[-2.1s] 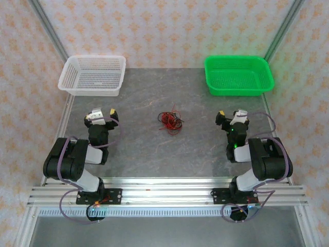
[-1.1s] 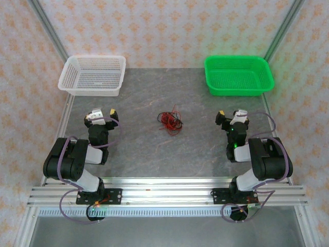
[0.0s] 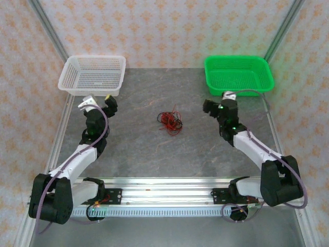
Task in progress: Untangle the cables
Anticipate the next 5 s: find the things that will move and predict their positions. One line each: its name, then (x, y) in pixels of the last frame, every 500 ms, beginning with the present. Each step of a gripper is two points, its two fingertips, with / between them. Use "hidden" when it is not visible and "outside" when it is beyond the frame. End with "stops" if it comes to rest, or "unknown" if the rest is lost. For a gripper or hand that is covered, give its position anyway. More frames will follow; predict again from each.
red cable: (170, 121) (170, 121) (169, 121) (167, 122) (163, 126) (164, 132) (166, 134) (164, 136) (160, 139) (158, 143) (157, 143)
black cable: (171, 120) (171, 120) (169, 120) (165, 120) (161, 123) (163, 128) (167, 130) (166, 132) (163, 134) (159, 138) (158, 139)
robot's left gripper: (94, 104)/(108, 96) (113, 117)/(127, 111) (120, 126)/(134, 120) (126, 128)/(140, 125) (137, 128)/(151, 126) (143, 131)/(157, 130) (151, 129)/(160, 128) (157, 130)/(157, 130) (149, 138)/(150, 137) stops
robot's right gripper: (209, 101)/(224, 105) (178, 124)/(191, 127) (172, 125)/(179, 129) (175, 125)/(175, 125) (171, 126)/(171, 126) (171, 131)/(172, 131) (172, 132)/(173, 132) (172, 132)/(173, 132) (175, 133)/(179, 136) (177, 132)/(184, 134) (160, 134)/(168, 135)

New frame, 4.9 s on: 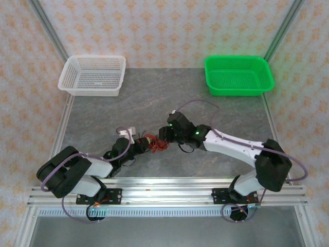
red cable: (157, 143) (156, 143) (157, 142) (154, 143) (160, 147) (163, 148) (162, 147) (168, 146) (174, 150) (174, 150) (172, 149)
black cable: (158, 138) (157, 139) (155, 141) (155, 142) (160, 144) (162, 146) (162, 146) (168, 145) (172, 151) stops
robot's left gripper: (149, 139)/(149, 139) (148, 139)/(148, 139) (144, 141)/(149, 139) (137, 125)/(146, 122) (154, 135)/(160, 133) (155, 144)/(161, 143) (149, 148)/(156, 147) (152, 143)/(156, 142) (152, 130)/(160, 130) (153, 138)/(162, 138) (149, 140)/(158, 139)
robot's right gripper: (161, 134)/(168, 134) (158, 137)/(166, 139) (160, 135)/(165, 137) (163, 136)/(163, 136) (167, 138)/(167, 138) (168, 138)/(168, 138) (170, 138)/(170, 138) (184, 137)/(184, 137) (181, 137)/(194, 139) (182, 139)/(197, 136) (181, 148)/(191, 148)

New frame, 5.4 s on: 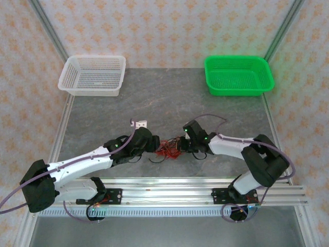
red cable: (170, 148) (176, 136) (182, 125) (186, 118) (187, 119) (181, 125) (171, 134) (165, 138) (165, 140) (165, 142) (164, 144)
black cable: (169, 148) (177, 136) (184, 124) (189, 117) (189, 117) (184, 121) (176, 131) (169, 135) (167, 139) (166, 140) (165, 142)
robot's left gripper: (148, 140)/(157, 139) (164, 127)/(173, 126) (174, 123)/(184, 123) (173, 121)/(181, 121) (176, 117)/(179, 117) (163, 122)/(163, 122) (149, 133)/(149, 133) (138, 139)/(142, 138) (132, 125)/(145, 122) (138, 131)/(150, 129) (134, 127)/(147, 126)
robot's right gripper: (178, 147)/(179, 147) (192, 124)/(192, 124) (193, 121)/(194, 121) (193, 120)/(194, 120) (192, 121)/(193, 121) (193, 125)/(193, 125) (190, 136)/(191, 137) (196, 136)/(202, 138) (174, 128)/(185, 130) (168, 139)/(177, 140) (174, 137)/(174, 137)

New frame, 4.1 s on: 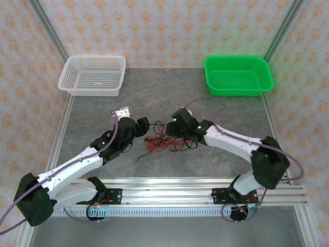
red cable: (165, 141) (165, 143) (164, 144) (167, 142) (174, 141) (182, 140) (181, 139) (181, 139) (176, 137) (167, 136) (163, 135)
black cable: (167, 139) (166, 141) (165, 142) (166, 141) (174, 140) (184, 139) (180, 139) (178, 139) (171, 138) (159, 138) (154, 139)
robot's left gripper: (132, 122)/(145, 119) (135, 129)/(147, 128) (139, 130)/(152, 129) (148, 147)/(159, 147) (146, 147)/(157, 146) (139, 141)/(149, 138) (146, 128)/(159, 127) (156, 133)/(167, 133) (152, 136)/(163, 137) (137, 136)/(149, 135) (125, 135)/(137, 133)
robot's right gripper: (170, 129)/(181, 131) (169, 139)/(177, 140) (174, 137)/(174, 137) (179, 131)/(179, 131) (193, 132)/(193, 132) (207, 139)/(209, 140) (195, 141)/(198, 142) (190, 141)/(193, 142) (193, 140)/(199, 143) (197, 139)/(206, 141) (201, 138)/(210, 140)

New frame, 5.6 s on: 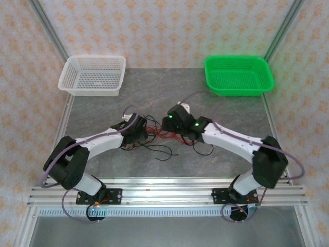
red cable: (163, 135) (163, 135) (165, 136) (174, 137) stops
black cable: (155, 139) (155, 139) (158, 140) (170, 144) (170, 144) (170, 144) (169, 143) (167, 141) stops
robot's left gripper: (130, 135)/(143, 133) (126, 139)/(138, 137) (124, 139)/(136, 135) (117, 140)/(128, 135) (132, 122)/(145, 120) (148, 141)/(154, 139) (152, 138)/(158, 135) (135, 130)/(141, 127) (127, 120)/(136, 117) (122, 119)/(133, 117) (120, 126)/(131, 123)
robot's right gripper: (167, 123)/(181, 125) (155, 133)/(170, 132) (161, 132)/(175, 131) (178, 132)/(190, 132) (174, 125)/(188, 125) (169, 131)/(169, 131) (166, 135)/(166, 135) (172, 134)/(172, 134) (174, 132)/(175, 132) (163, 119)/(172, 117) (165, 130)/(170, 124)

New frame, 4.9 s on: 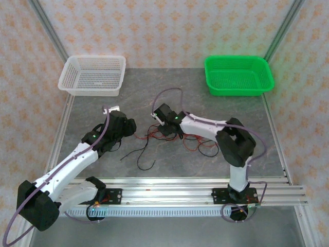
red cable: (176, 136) (176, 136) (176, 135) (171, 127) (171, 125) (172, 125) (172, 125) (171, 123) (170, 118) stops
black cable: (166, 142) (166, 142) (167, 141) (166, 136) (167, 134) (168, 134) (168, 134) (168, 133) (167, 131) stops
robot's left gripper: (120, 126)/(131, 123) (120, 126)/(131, 123) (120, 127)/(131, 124) (119, 129)/(130, 126) (120, 129)/(131, 126) (122, 128)/(133, 125) (123, 128)/(134, 125) (123, 128)/(134, 125) (145, 119)/(156, 122) (157, 102)/(168, 105) (158, 110)/(168, 112)
robot's right gripper: (164, 129)/(170, 123) (160, 124)/(164, 119) (159, 122)/(162, 119) (145, 108)/(148, 107) (152, 100)/(158, 98) (176, 124)/(183, 119) (178, 128)/(184, 123) (179, 122)/(179, 122) (167, 101)/(167, 101) (165, 93)/(165, 93) (181, 70)/(181, 70)

